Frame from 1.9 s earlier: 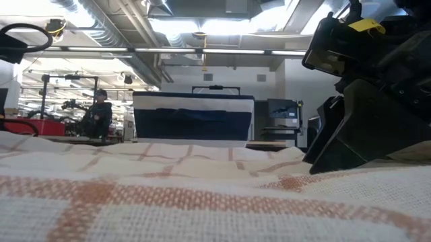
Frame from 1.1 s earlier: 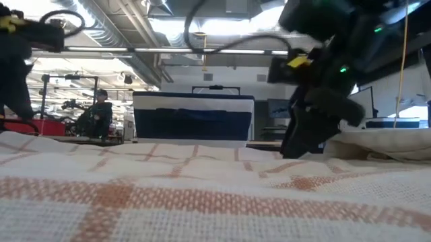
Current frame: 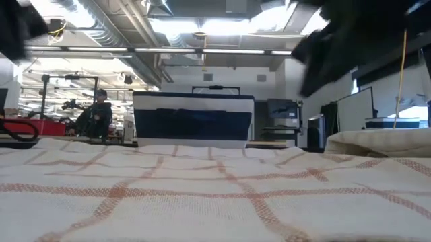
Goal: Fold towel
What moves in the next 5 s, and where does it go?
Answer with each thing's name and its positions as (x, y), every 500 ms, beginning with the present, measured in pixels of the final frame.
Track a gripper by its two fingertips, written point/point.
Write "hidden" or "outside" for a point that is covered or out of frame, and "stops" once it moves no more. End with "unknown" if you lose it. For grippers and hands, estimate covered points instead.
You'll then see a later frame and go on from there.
white towel with orange checks: (202, 183) (202, 183) (202, 183) (202, 183) (203, 184) (212, 172) (213, 137) (195, 127) (193, 125) (197, 122) (191, 122)
robot's left gripper: (22, 61)/(1, 45) outside outside outside outside outside outside (82, 13)/(82, 13) (104, 3)/(104, 3) (98, 20)/(98, 20) (106, 12)/(106, 12)
robot's right gripper: (330, 83)/(305, 96) outside outside/(419, 179) outside outside outside (334, 16)/(334, 16) (273, 35)/(273, 35) (252, 33)/(252, 33) (268, 37)/(268, 37) (249, 29)/(249, 29)

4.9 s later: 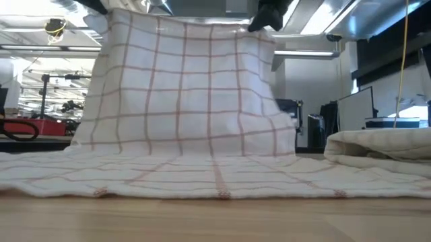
white towel with orange checks: (192, 122) (189, 120) (189, 122) (190, 118) (189, 118) (192, 132) (196, 146) (200, 155) (203, 160) (204, 173) (205, 186)
robot's left gripper: (106, 10)/(106, 10) outside (104, 1)/(104, 2) (83, 8)/(83, 8) (19, 34)/(19, 34) outside outside outside outside outside outside
robot's right gripper: (250, 29)/(250, 29) (250, 26)/(250, 26) (249, 32)/(249, 32) (270, 22)/(270, 22) (302, 60)/(301, 60) (323, 87)/(323, 87) (364, 130)/(363, 130) (421, 145)/(418, 147) outside outside outside

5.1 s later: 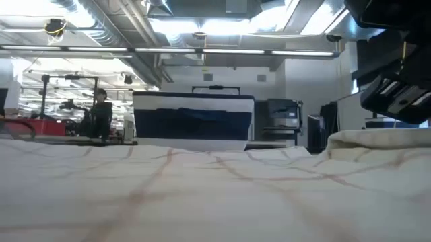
robot's right gripper: outside outside/(389, 118) (317, 183)/(297, 177) (345, 94)/(302, 121) outside outside outside/(339, 45) outside/(415, 100) outside/(372, 147) outside/(353, 157) (405, 179)/(397, 176)

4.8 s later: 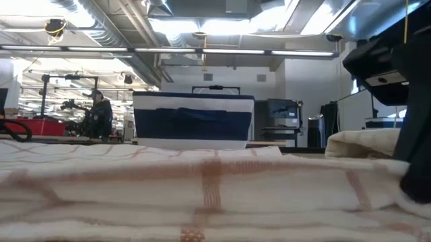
white towel with orange checks: (205, 190) (207, 174) (208, 158) (210, 142) (212, 128) (214, 128) (215, 182) (214, 188) stops
robot's left gripper: outside outside outside outside outside outside outside outside outside outside (27, 134)/(23, 147)
robot's right gripper: (412, 194)/(402, 190) outside outside (399, 71)/(398, 72) outside outside outside (299, 10)/(284, 32) (243, 165)/(245, 155) (268, 124)/(268, 119) (259, 162)/(261, 155)

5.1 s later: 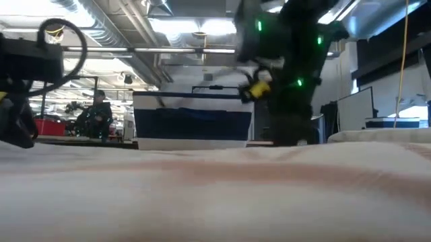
white towel with orange checks: (214, 187) (215, 172) (215, 172) (215, 172) (215, 172) (214, 174) (209, 180) (208, 184) stops
robot's left gripper: (33, 133)/(29, 146) (47, 103)/(41, 115) outside outside outside outside outside outside outside outside outside
robot's right gripper: (275, 161)/(275, 152) (292, 118)/(290, 116) (366, 104)/(340, 107) (400, 150)/(353, 153) (377, 132)/(339, 141) (379, 133)/(339, 142) (379, 134)/(340, 142) (378, 133)/(339, 142) (417, 124)/(359, 138) outside outside/(389, 89)

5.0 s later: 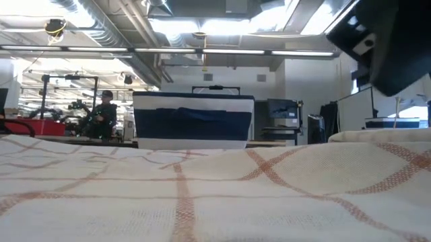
white towel with orange checks: (210, 187) (210, 187) (210, 187) (210, 187) (212, 187) (213, 187) (214, 185) (218, 175) (203, 156) (183, 135) (172, 126)
robot's right gripper: outside/(389, 89) outside/(374, 59) (412, 25)/(359, 67) (412, 51)/(361, 80) outside outside outside outside outside outside (272, 5)/(272, 5)

